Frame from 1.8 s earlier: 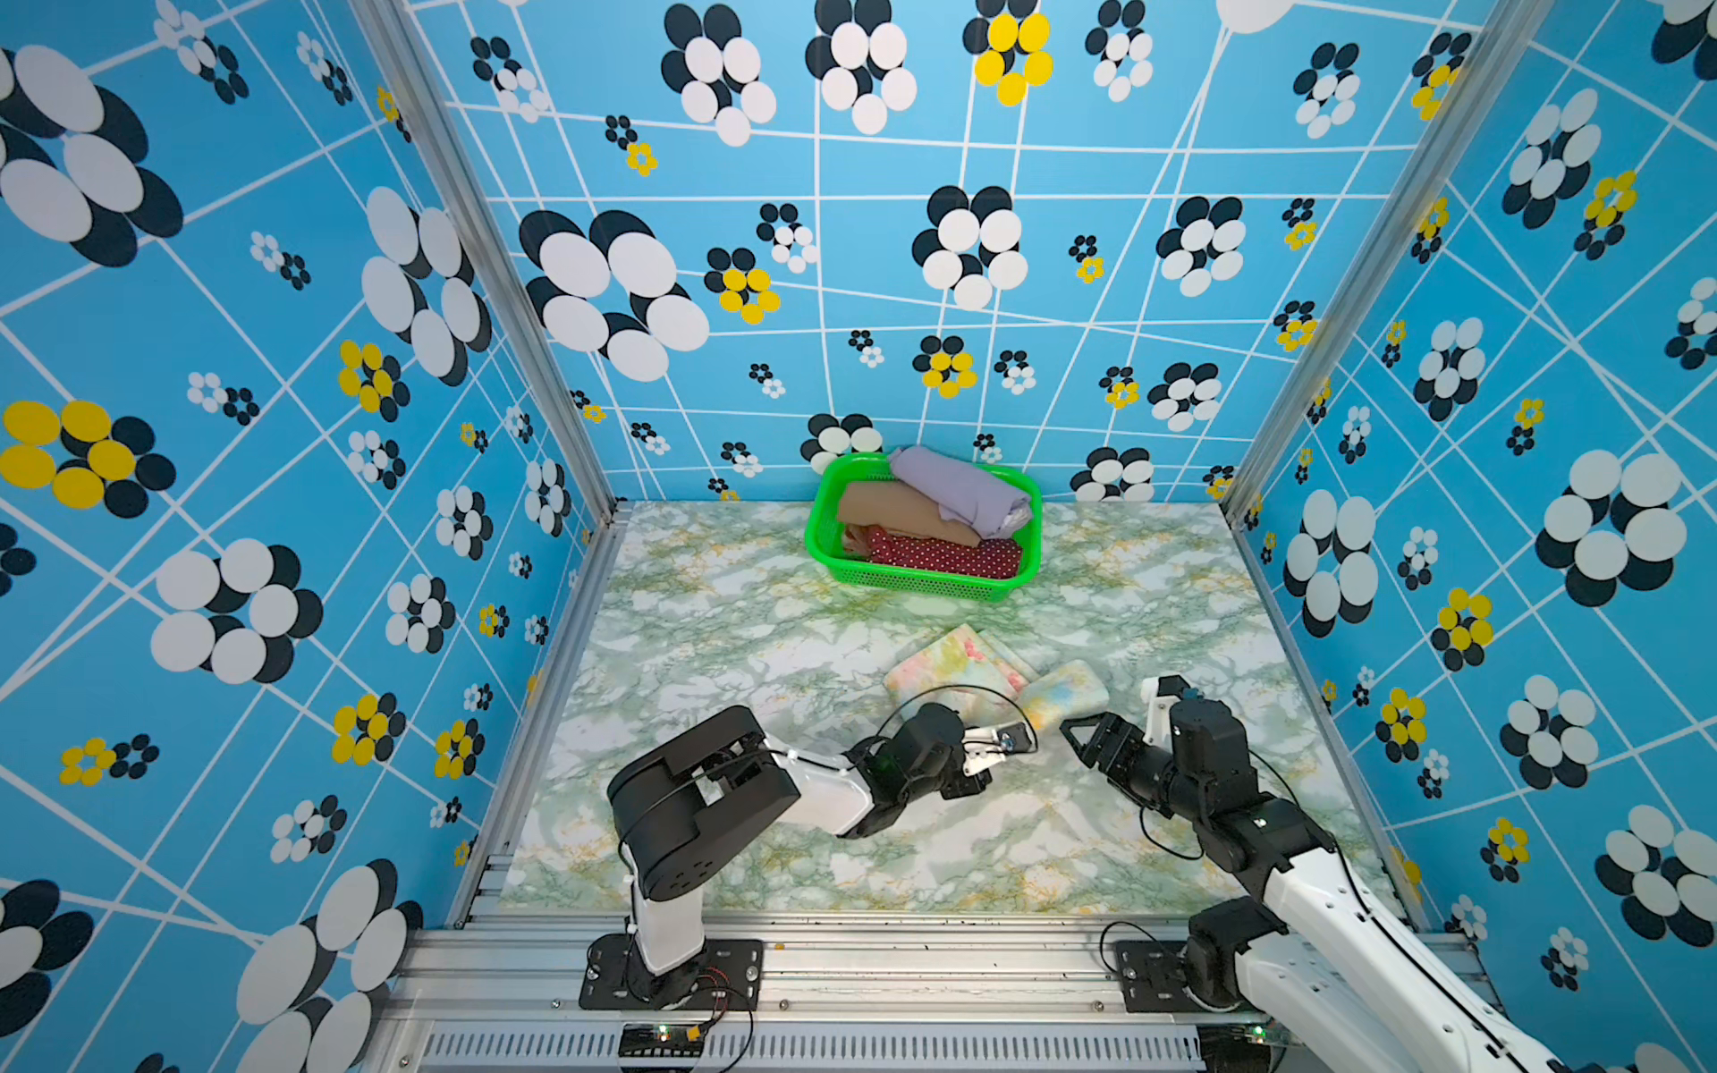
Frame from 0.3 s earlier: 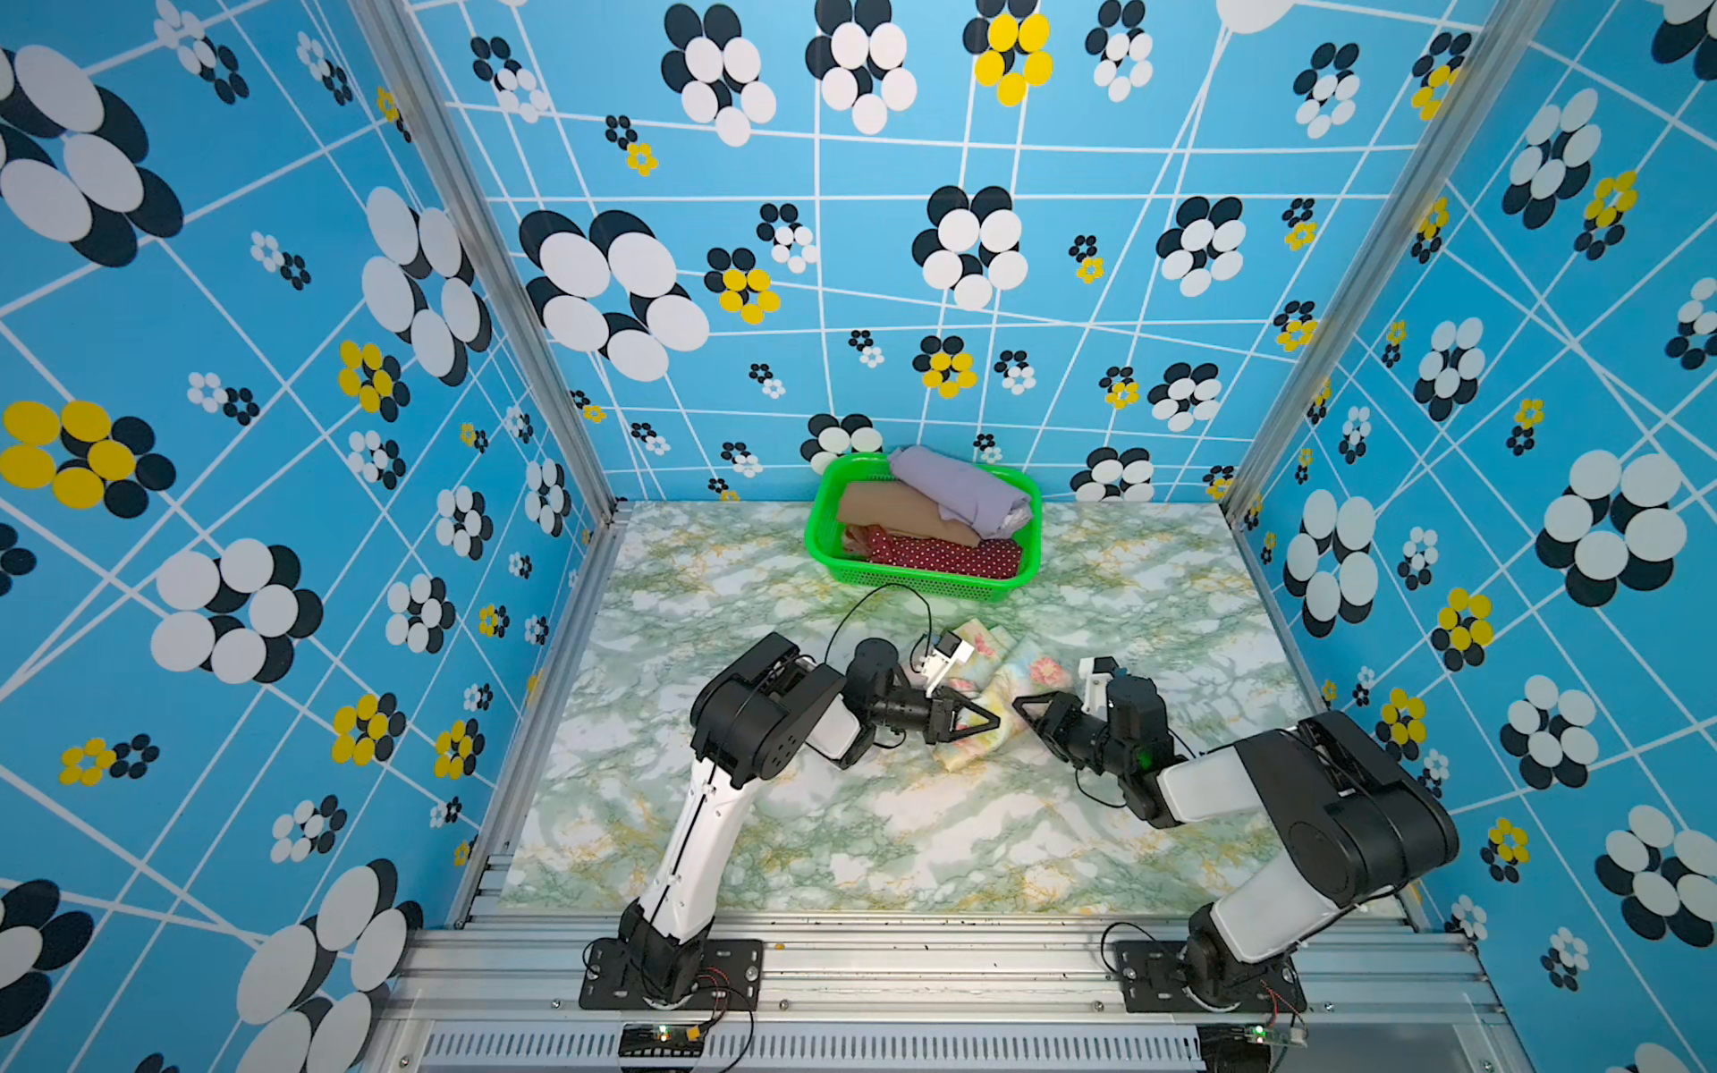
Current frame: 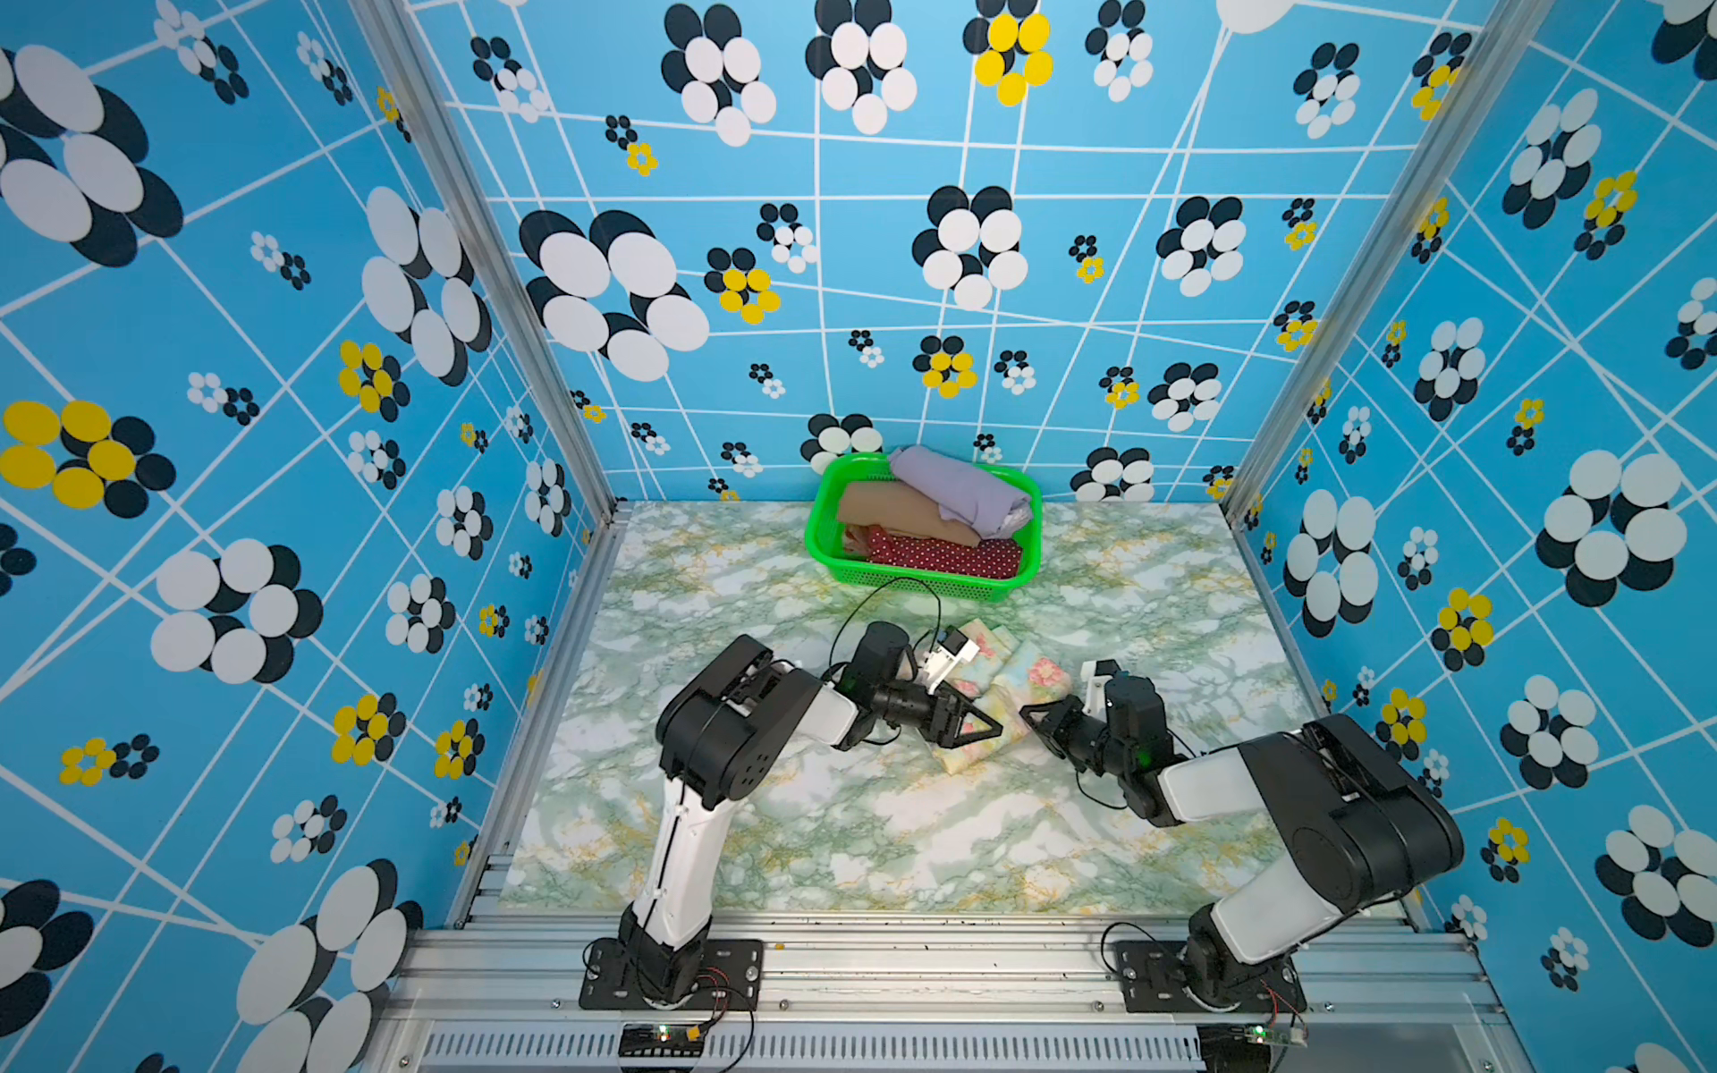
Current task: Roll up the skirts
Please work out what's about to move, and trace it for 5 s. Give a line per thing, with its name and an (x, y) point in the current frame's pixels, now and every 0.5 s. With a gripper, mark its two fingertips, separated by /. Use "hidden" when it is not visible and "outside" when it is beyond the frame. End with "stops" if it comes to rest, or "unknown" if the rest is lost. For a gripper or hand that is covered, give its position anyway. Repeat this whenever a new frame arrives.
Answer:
pastel floral skirt: (982, 692) (982, 690) (984, 696) (1008, 700) (1014, 681) (1018, 658) (1011, 643) (998, 636) (995, 639) (1005, 671) (1021, 698)
robot's left gripper: (985, 714)/(1001, 730) (995, 727)/(1012, 806) (979, 747)/(981, 799) (984, 759)/(984, 764) (983, 701)/(986, 705) (987, 695)/(989, 696) (992, 689)/(994, 689) (983, 680)/(984, 681) (968, 681)/(974, 682) (1003, 692)/(1034, 771) (1013, 750)/(1014, 811)
robot's right gripper: (1022, 711)/(1024, 713) (1024, 714)/(1025, 716) (1028, 717)/(1030, 719) (1040, 729)/(1042, 731) (1053, 719)/(1078, 740) (1040, 723)/(1066, 747) (1016, 666)/(1032, 688) (1006, 631)/(1017, 655) (1004, 652)/(1005, 654) (1025, 680)/(1027, 683) (1041, 707)/(1044, 710)

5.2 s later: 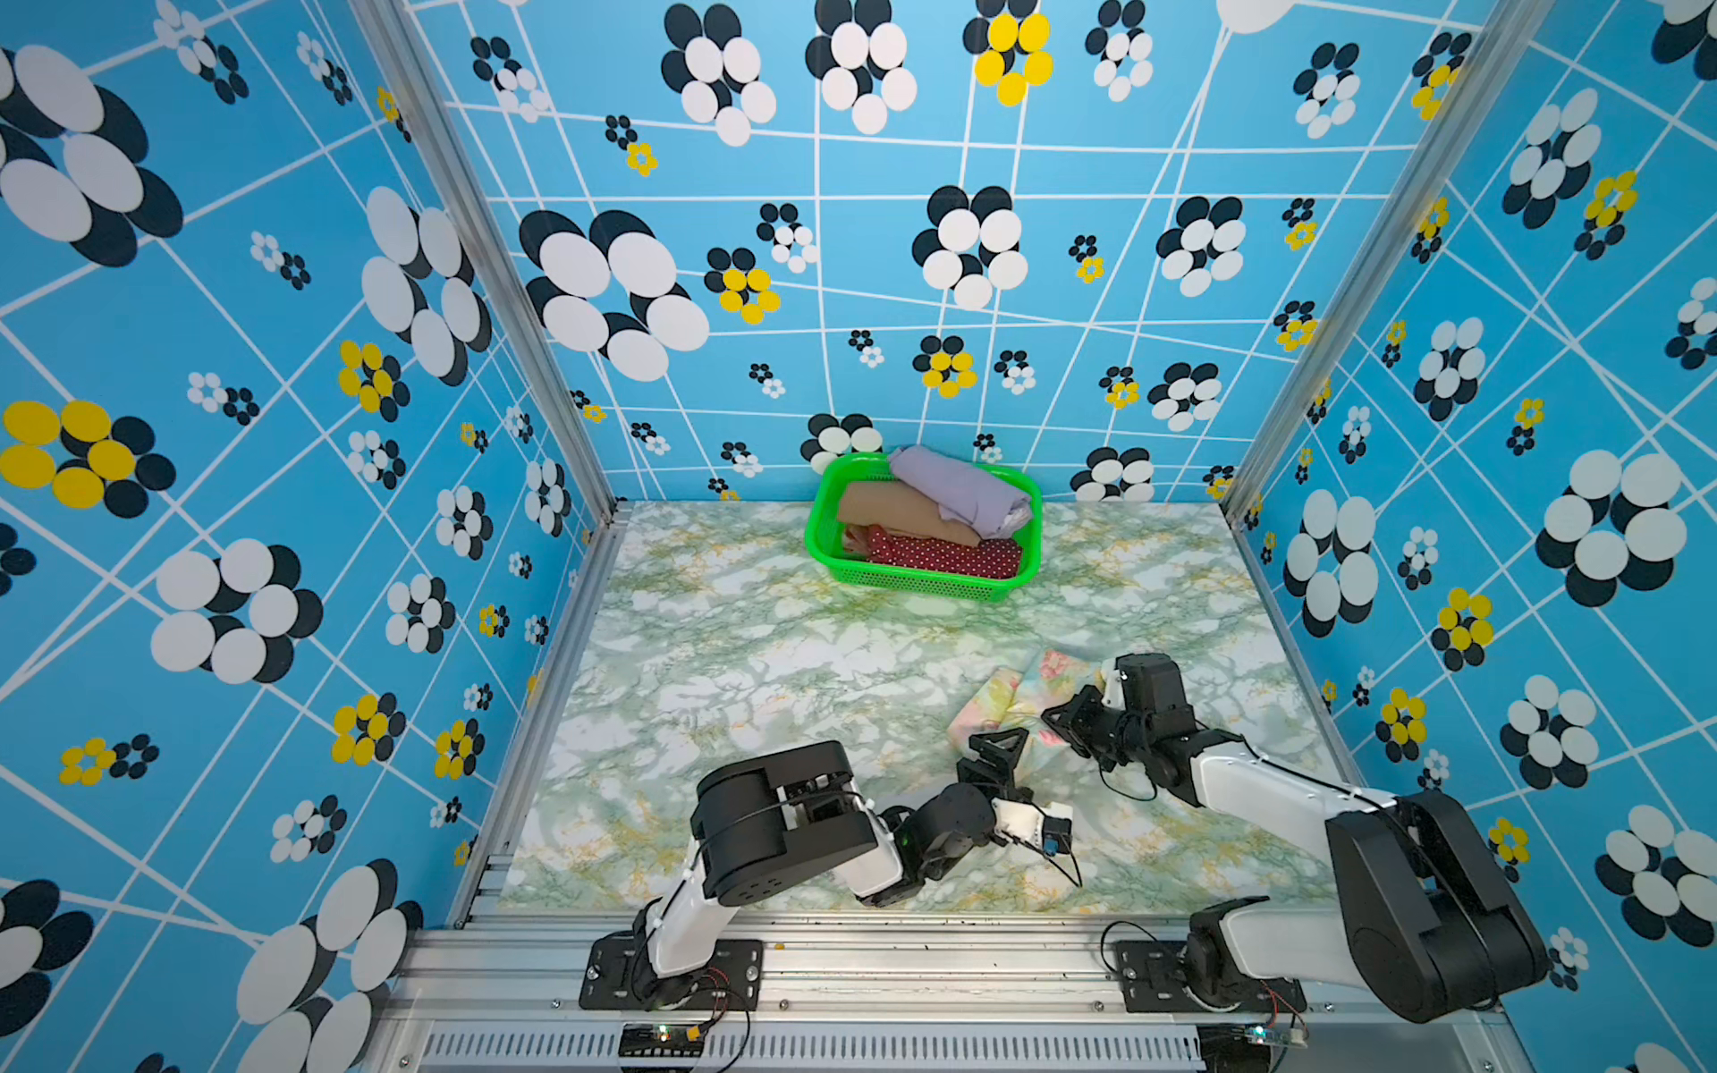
pastel floral skirt: (1027, 705) (1041, 716) (1039, 700) (1042, 686) (1049, 669) (1055, 649) (1058, 632) (1050, 608) (956, 482) (907, 489) (921, 516)
robot's left gripper: (1025, 732)/(1028, 789) (1030, 746)/(1030, 753) (1034, 723)/(1036, 732) (1015, 714)/(1020, 717) (1020, 704)/(1023, 705) (1029, 688)/(1032, 689) (1037, 682)/(1040, 682) (1005, 694)/(1028, 698) (939, 651)/(990, 701) (846, 679)/(907, 725) (842, 688)/(903, 732)
robot's right gripper: (1044, 715)/(1047, 719) (1058, 726)/(1061, 729) (1066, 694)/(1099, 726) (1064, 731)/(1098, 765) (1043, 700)/(1069, 731) (1034, 654)/(1047, 681) (1025, 633)/(1034, 654) (1031, 632)/(1034, 638) (953, 457)/(958, 462) (891, 496)/(896, 501) (920, 521)/(945, 535)

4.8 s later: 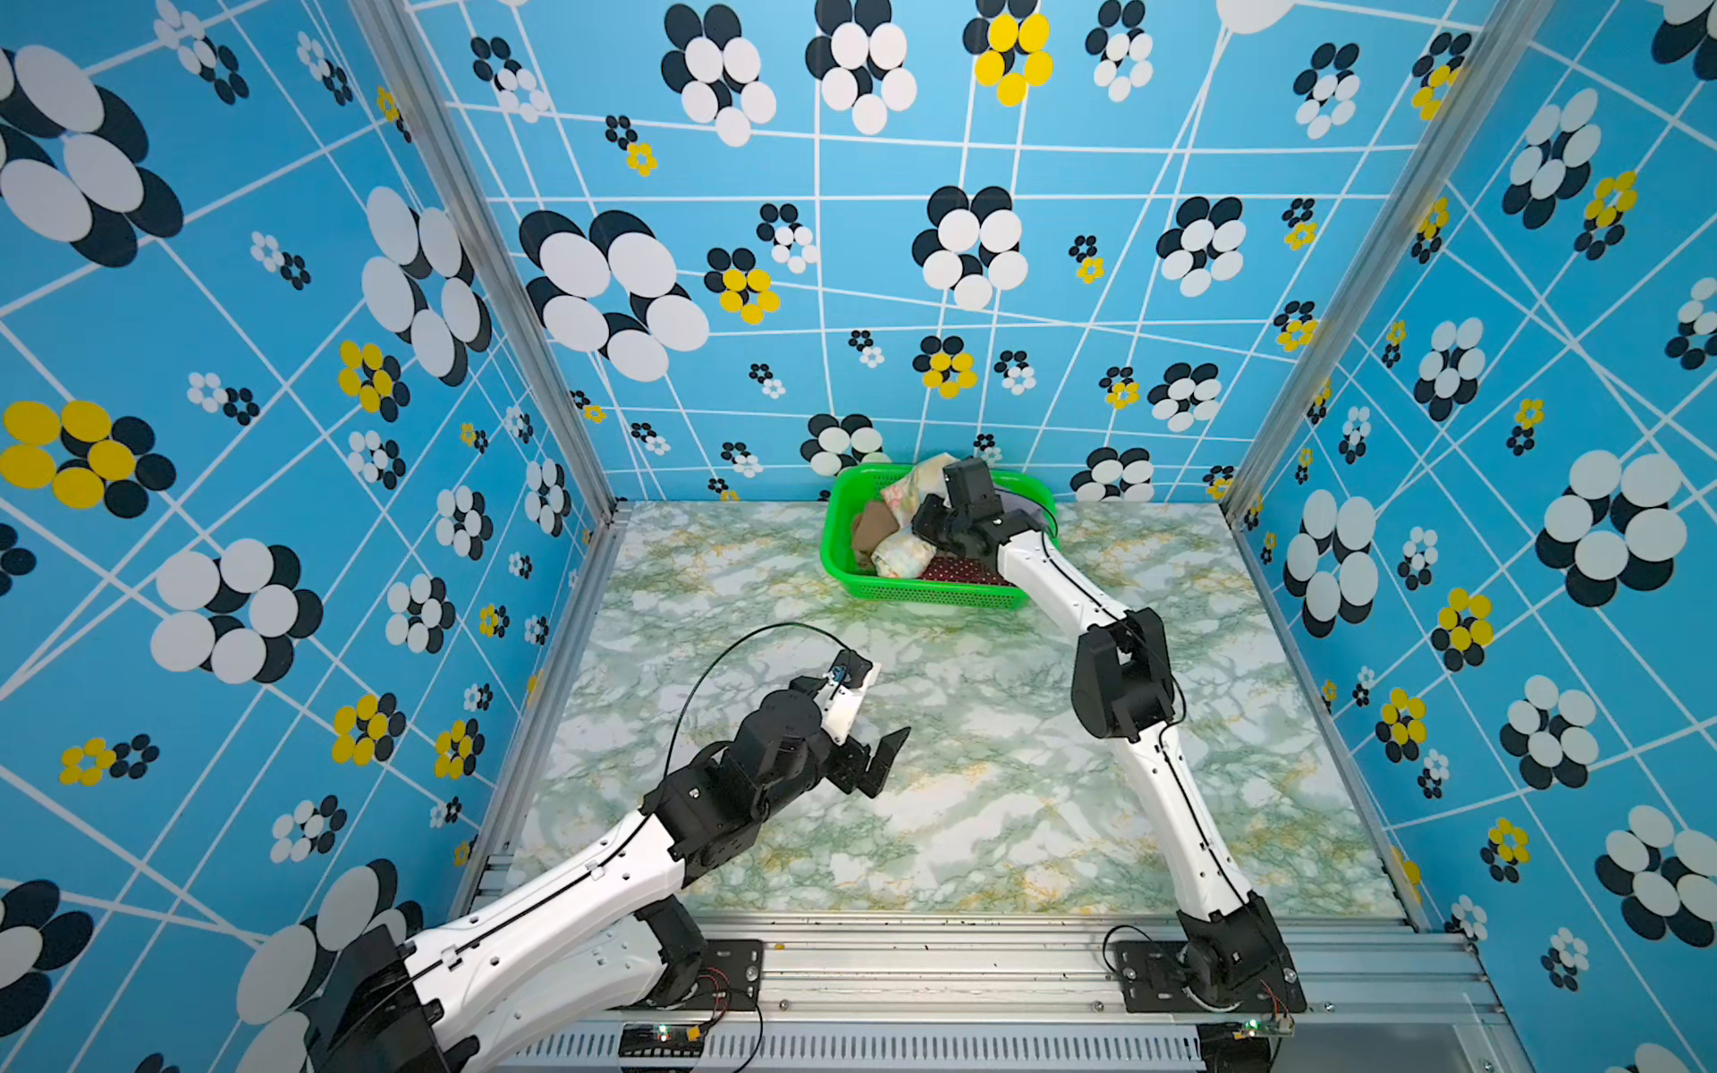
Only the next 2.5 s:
pastel floral skirt: (912, 512) (938, 524) (958, 529) stops
robot's left gripper: (845, 685)/(906, 730) (834, 682)/(896, 722) (827, 671)/(890, 706) (748, 641)/(818, 654) (682, 669)/(752, 669) (683, 659)/(749, 660)
robot's right gripper: (916, 519)/(924, 523) (928, 525)/(962, 541) (965, 548)/(1004, 564) (1035, 541)/(1084, 556) (1112, 655)/(1182, 660) (1138, 653)/(1207, 667)

